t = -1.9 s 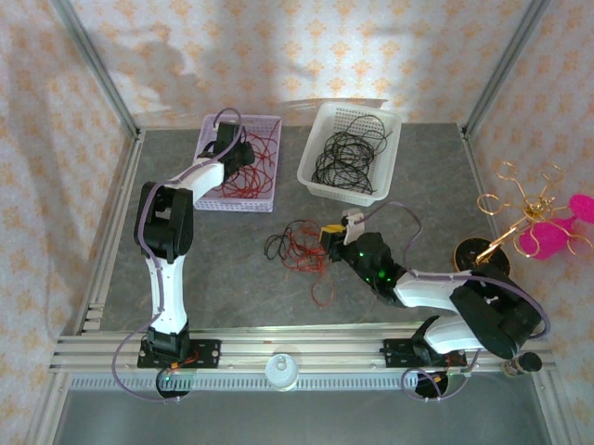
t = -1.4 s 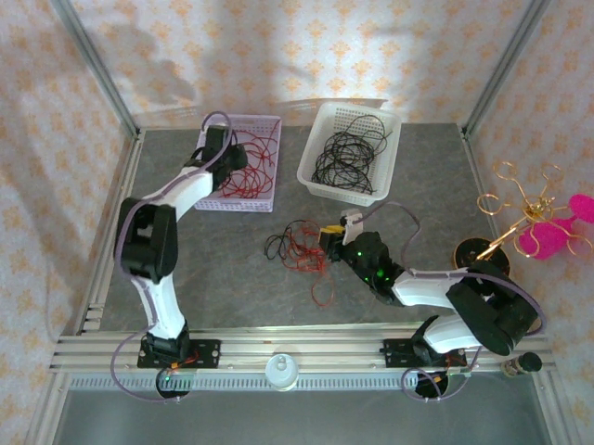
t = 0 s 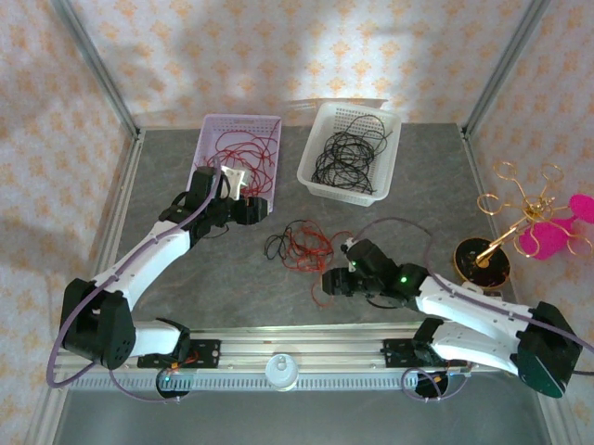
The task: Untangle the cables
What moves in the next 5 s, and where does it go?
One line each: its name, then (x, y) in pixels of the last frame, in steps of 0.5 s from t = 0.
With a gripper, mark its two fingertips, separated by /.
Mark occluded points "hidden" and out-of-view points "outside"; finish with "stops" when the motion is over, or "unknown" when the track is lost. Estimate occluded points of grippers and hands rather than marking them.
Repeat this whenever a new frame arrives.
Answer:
long red cable: (304, 248) (304, 248) (304, 248) (304, 248) (305, 249) (306, 251) (308, 253) (312, 248) (323, 239) (322, 229) (321, 219)
red cable: (316, 260) (316, 260) (314, 251) (312, 243) (312, 242) (314, 246) (314, 247) (322, 237) (348, 227) (379, 227) (410, 227)
short black cable: (278, 246) (278, 246) (278, 246) (278, 246) (278, 246) (278, 246) (278, 246) (282, 248) (289, 254) (280, 260) (272, 265)
black cable: (299, 237) (299, 237) (300, 237) (301, 237) (303, 238) (304, 239) (307, 241) (314, 240) (338, 240) (369, 242) (399, 244)
robot's left gripper: (250, 203)/(266, 206) (251, 204)/(268, 207) (261, 206)/(277, 211) (277, 216)/(287, 231) (296, 221)/(303, 241) (314, 229)/(314, 229) (311, 234)/(311, 234) (310, 237)/(310, 237) (311, 241)/(311, 242) (304, 234)/(304, 235) (284, 218)/(284, 218)
robot's right gripper: (325, 281)/(341, 280) (327, 287)/(332, 286) (323, 259)/(323, 259) (319, 220)/(319, 220) (308, 216)/(308, 216) (306, 212)/(310, 215) (299, 199)/(301, 209) (320, 181)/(320, 184) (351, 169)/(351, 172) (398, 159)/(397, 162) (421, 172)/(420, 175)

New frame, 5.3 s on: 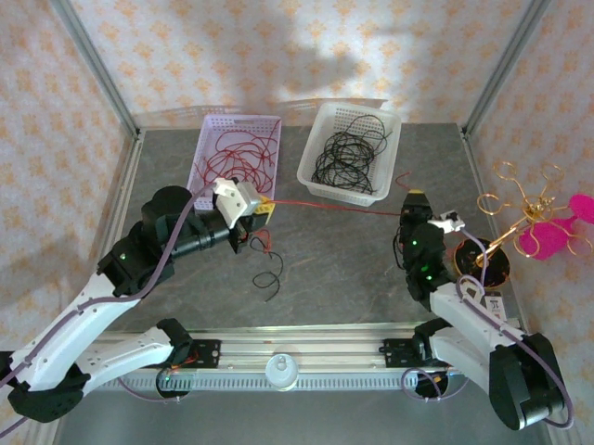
long red cable: (320, 213) (309, 192) (303, 172) (305, 171) (298, 168) (291, 173) (266, 172) (213, 163) (160, 153) (205, 180) (224, 187)
red cable: (429, 227) (422, 235) (419, 238) (405, 238) (391, 244) (397, 252) (402, 259) (406, 265) (410, 271) (396, 271) (381, 275)
short black cable: (266, 269) (259, 246) (264, 220) (258, 235) (261, 227) (248, 234) (227, 230) (193, 211) (160, 192) (256, 232) (247, 247)
black cable: (418, 246) (418, 247) (417, 244) (400, 251) (375, 261) (377, 262) (379, 262) (379, 261) (380, 261) (367, 262) (349, 264)
robot's left gripper: (273, 204)/(273, 204) (263, 152)/(263, 152) (259, 113)/(259, 113) (259, 124)/(260, 124) (244, 125)/(244, 125) (242, 132)/(242, 132) (205, 131)/(206, 131) (160, 110)/(160, 109) (153, 93)/(153, 93) (208, 119)/(209, 119) (232, 130)/(232, 130)
robot's right gripper: (416, 190)/(415, 194) (390, 211)/(391, 217) (365, 215)/(375, 227) (355, 201)/(367, 208) (375, 193)/(395, 205) (377, 186)/(399, 197) (393, 198)/(411, 217) (385, 214)/(397, 230) (379, 220)/(393, 233) (341, 217)/(357, 224) (295, 233)/(318, 232)

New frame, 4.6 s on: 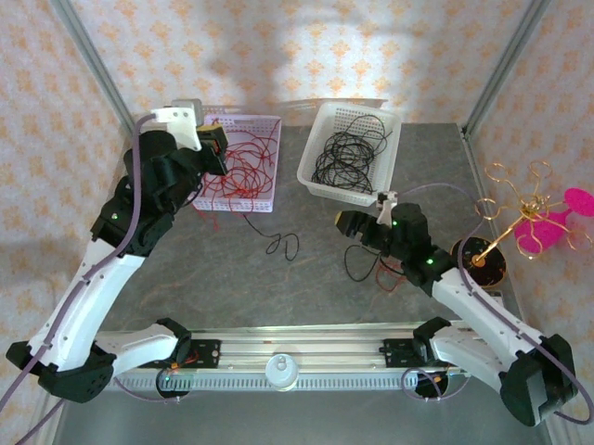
long red cable: (213, 185) (227, 187) (242, 187) (253, 189) (261, 188) (267, 180) (254, 169) (264, 169) (259, 168) stops
red cable: (394, 272) (379, 275) (372, 274) stops
short black cable: (276, 240) (245, 248) (240, 252) stops
black cable: (365, 262) (348, 264) (343, 263) stops
robot's left gripper: (219, 126)/(219, 126) (234, 130)/(235, 130) (244, 130)/(244, 130) (251, 132)/(251, 132) (261, 130)/(261, 130) (255, 120)/(256, 120) (243, 90)/(243, 90) (247, 95)/(247, 95) (251, 99)/(251, 99) (251, 100)/(252, 100) (253, 91)/(253, 91)
robot's right gripper: (338, 217)/(355, 223) (297, 235)/(321, 233) (324, 281)/(348, 278) (302, 253)/(322, 249) (262, 195)/(275, 183) (278, 195)/(284, 195) (293, 226)/(295, 226) (284, 216)/(291, 213) (261, 195)/(269, 196) (246, 194)/(251, 197) (265, 224)/(265, 224)

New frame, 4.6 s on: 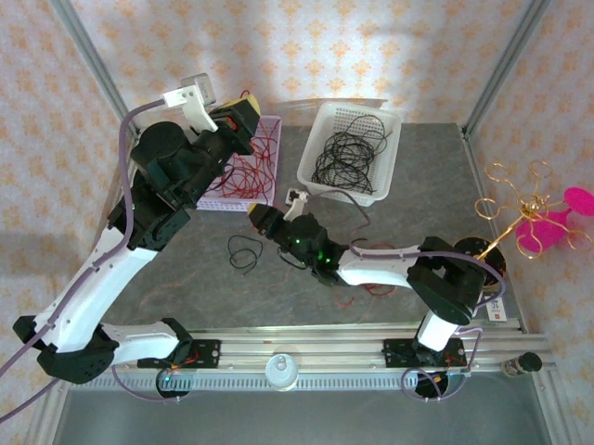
long red cable: (257, 167) (258, 169) (258, 170) (255, 164) (252, 158) (255, 164) (254, 160) (254, 159) (253, 158) stops
robot's left gripper: (251, 97)/(251, 97) (253, 89)/(253, 89) (256, 85)/(256, 85) (262, 93)/(262, 93) (245, 67)/(245, 67) (247, 67)/(248, 67) (247, 67)/(247, 67) (243, 63)/(243, 63) stops
robot's right gripper: (251, 206)/(254, 208) (268, 225)/(268, 225) (269, 243)/(269, 243) (277, 258)/(281, 254) (291, 268)/(302, 257) (273, 238)/(282, 221) (263, 215)/(266, 210) (261, 220)/(269, 206) (265, 211)/(265, 211) (270, 221)/(280, 206) (263, 207)/(275, 189)

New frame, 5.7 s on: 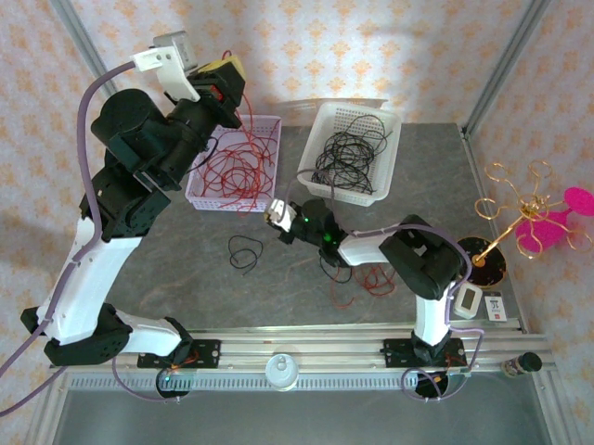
robot's left gripper: (234, 59)/(234, 59) (228, 45)/(228, 45) (231, 47)/(231, 46) (229, 46)/(230, 46) (232, 48)/(232, 48) (233, 48)/(233, 48) (234, 49)/(234, 49) (234, 49)/(235, 49) (221, 38)/(222, 38) outside outside
robot's right gripper: (266, 214)/(266, 214) (273, 218)/(285, 203) (259, 215)/(270, 202) (260, 211)/(273, 205) (259, 210)/(272, 205) (274, 219)/(288, 214) (277, 215)/(292, 211) (272, 215)/(287, 212) (287, 224)/(288, 224) (306, 250)/(306, 250) (326, 258)/(326, 258)

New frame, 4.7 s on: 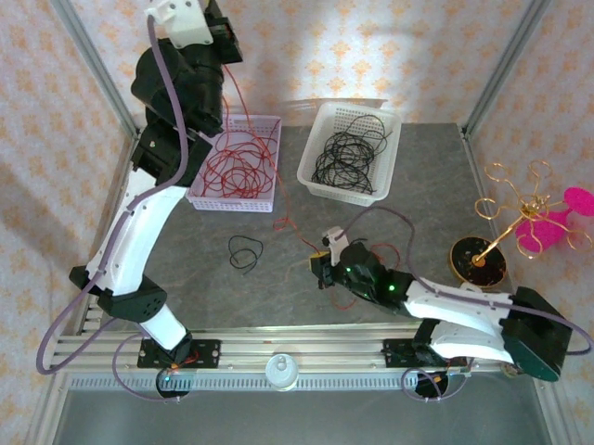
long red cable: (260, 153) (252, 139) (250, 152) (246, 166) (243, 181) (247, 182) (250, 183) (253, 184) (258, 181) (261, 176) (260, 176)
robot's left gripper: outside outside (123, 4)/(123, 4) (137, 100)/(165, 94) (217, 172)/(238, 183) (263, 158)/(277, 172) (271, 152)/(271, 152) (269, 177)/(269, 177) (248, 176)/(248, 177) (240, 162)/(240, 162) (228, 163)/(228, 163)
robot's right gripper: (311, 257)/(311, 257) (330, 257)/(331, 257) (362, 225)/(362, 225) (324, 176)/(325, 176) (291, 121)/(291, 121) (279, 112)/(279, 112) (273, 116)/(273, 116) (289, 74)/(289, 73) (322, 33)/(323, 33) (339, 36)/(340, 36) (362, 52)/(362, 52)

